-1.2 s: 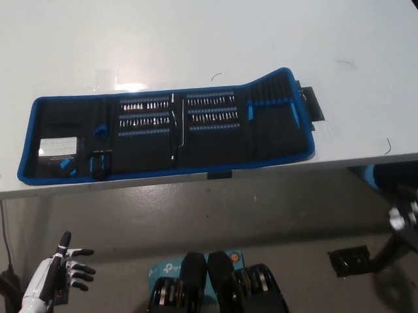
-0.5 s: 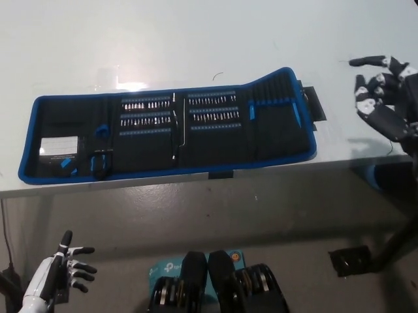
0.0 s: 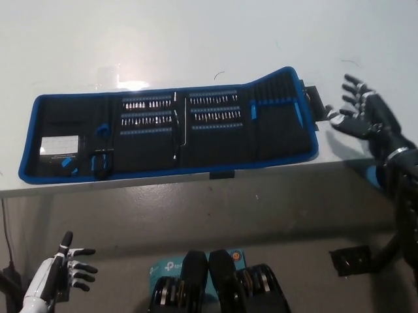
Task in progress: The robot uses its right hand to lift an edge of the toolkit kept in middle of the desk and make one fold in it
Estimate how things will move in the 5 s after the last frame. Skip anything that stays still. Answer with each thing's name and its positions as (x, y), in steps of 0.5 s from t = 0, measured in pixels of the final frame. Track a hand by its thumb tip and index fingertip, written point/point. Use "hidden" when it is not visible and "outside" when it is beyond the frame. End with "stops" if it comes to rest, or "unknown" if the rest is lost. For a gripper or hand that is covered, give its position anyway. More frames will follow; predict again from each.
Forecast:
black toolkit case with blue trim: (170, 132) (170, 132) (158, 134) (154, 135) (150, 134) (140, 131) (123, 139) (124, 139) (122, 139) (118, 140) (123, 139)
left robot hand: (70, 233)/(94, 252) (69, 228)/(93, 246) (68, 227)/(93, 246) (69, 223)/(94, 242) (71, 220)/(96, 239) (76, 221)/(100, 241) (81, 219)/(105, 239) (83, 212)/(106, 232) (83, 215)/(106, 236) (81, 217)/(105, 238) (80, 227)/(103, 247)
right robot hand: (328, 107)/(346, 76) (287, 123)/(302, 91) (280, 132)/(297, 111) (281, 138)/(294, 128) (270, 122)/(280, 117) (234, 95)/(242, 84) (205, 150)/(202, 137) (202, 155)/(194, 136) (200, 161)/(190, 121) (199, 171)/(193, 126) (224, 145)/(224, 99)

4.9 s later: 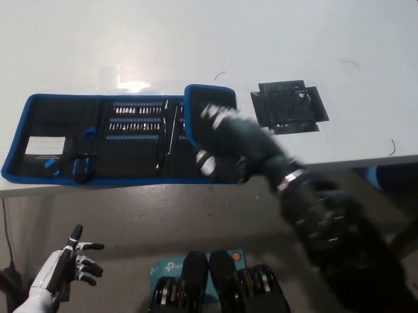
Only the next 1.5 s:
right robot hand: (198, 150)/(196, 104) (329, 127)/(338, 82) (381, 216)/(400, 182) (402, 250)/(415, 231)

